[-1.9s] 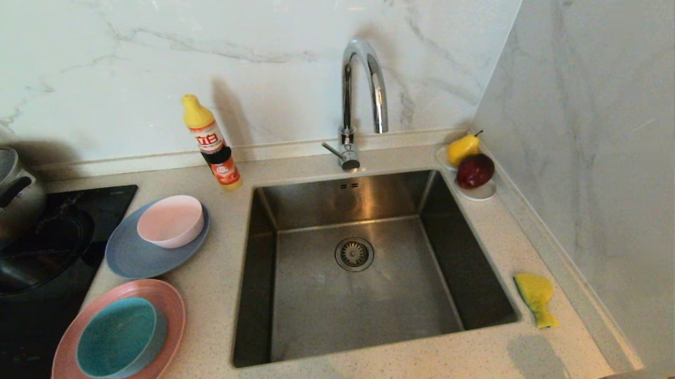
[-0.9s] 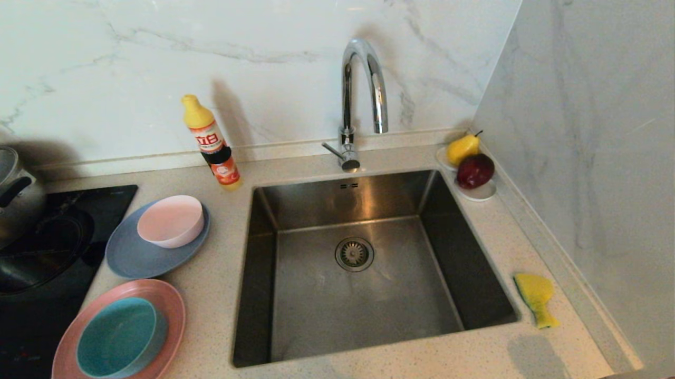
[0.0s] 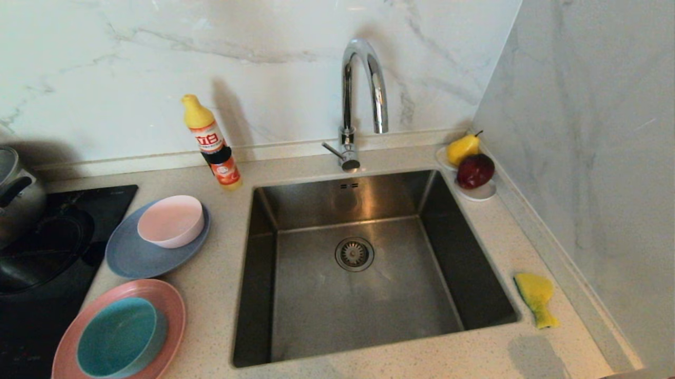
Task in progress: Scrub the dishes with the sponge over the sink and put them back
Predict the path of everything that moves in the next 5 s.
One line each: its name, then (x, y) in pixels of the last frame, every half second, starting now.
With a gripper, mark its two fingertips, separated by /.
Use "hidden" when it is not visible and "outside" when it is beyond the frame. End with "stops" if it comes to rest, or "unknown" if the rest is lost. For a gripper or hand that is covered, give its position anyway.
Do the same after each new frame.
robot's left gripper: outside (182, 101)/(183, 101) (273, 117)/(274, 117) (307, 131)/(308, 131) (316, 134)/(317, 134) (318, 140)/(319, 140) (318, 144)/(318, 144) (319, 135)/(319, 135) (322, 142)/(323, 141) (324, 150)/(325, 149) (327, 153)/(328, 153)

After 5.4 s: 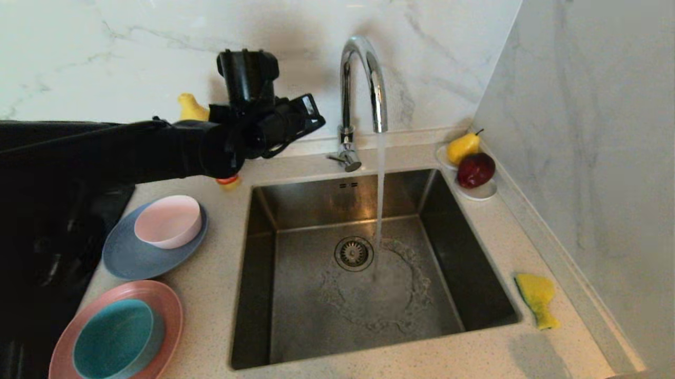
robot's left gripper: (303, 110)/(304, 110) (230, 20)/(230, 19) (23, 95)/(24, 95) outside outside stops

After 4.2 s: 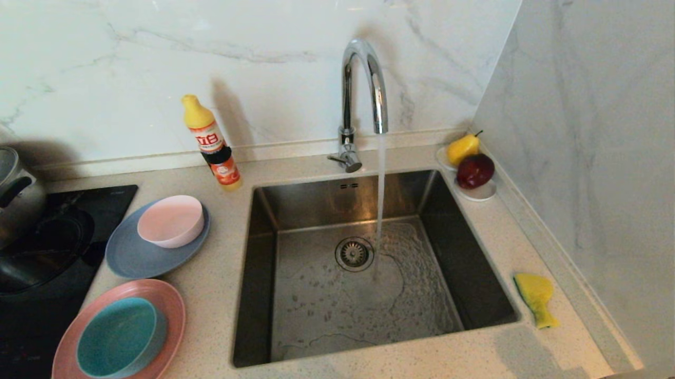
robot's right gripper: outside outside outside (661, 266)/(662, 265) (611, 268)/(612, 267) (580, 293)/(589, 291) (558, 324)/(598, 320) (533, 317)/(582, 314) (519, 304)/(570, 302) (521, 295)/(572, 295) (524, 295)/(574, 296)

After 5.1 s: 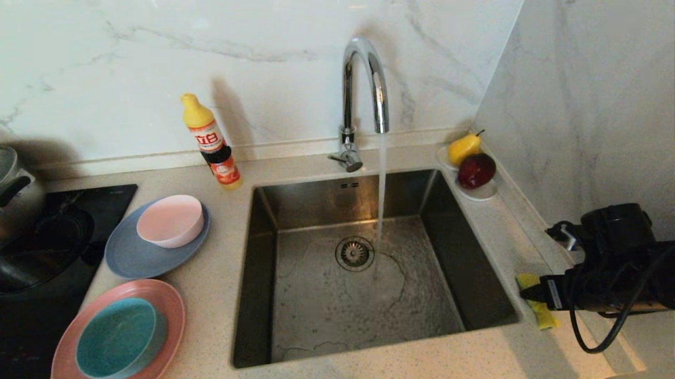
yellow-green sponge: (536, 298) (539, 292) (542, 285) (543, 279) (537, 275) (534, 271) stops
robot's right gripper: (529, 296)/(570, 296) (548, 297)/(550, 298) (546, 291)/(547, 291) (548, 272)/(550, 272) (546, 271)/(547, 271) (540, 271)/(549, 269) (530, 269)/(559, 262) (532, 274)/(569, 265) (534, 283)/(573, 274) (533, 287)/(572, 278) (541, 287)/(567, 281)

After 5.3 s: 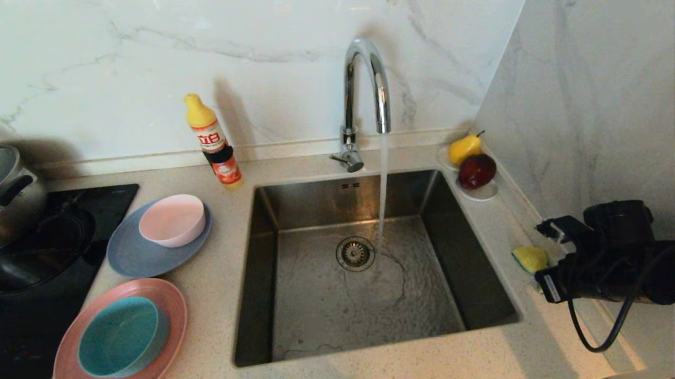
yellow-green sponge: (535, 268) (534, 269) (523, 273) (495, 273) (457, 250) (450, 249) (453, 255) (455, 261) (451, 255) stops
robot's left gripper: outside outside outside outside outside outside outside outside outside (56, 311)/(57, 311) (73, 327)/(74, 326)
robot's right gripper: (552, 285)/(553, 285) (553, 283)/(554, 282) (536, 280)/(537, 279) (503, 277)/(504, 277) (459, 249)/(460, 248) (453, 258)/(454, 258) (454, 259)/(455, 258) (464, 269)/(465, 269) (458, 263)/(460, 262) stops

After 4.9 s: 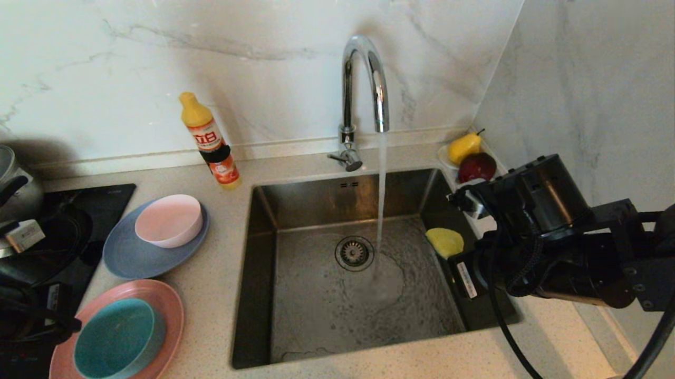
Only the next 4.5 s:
teal bowl: (121, 338) (121, 338) (121, 338) (121, 338) (121, 338) (121, 337) (121, 336) (131, 311) (125, 312) (102, 298)
robot's left gripper: (74, 326)/(75, 325) (60, 338)/(66, 336) (47, 339)/(97, 317) (52, 345)/(115, 314) (66, 344)/(130, 309) (76, 350)/(140, 315) (92, 340)/(133, 318) (107, 330)/(109, 329) (101, 332)/(103, 331) (75, 320)/(77, 319)

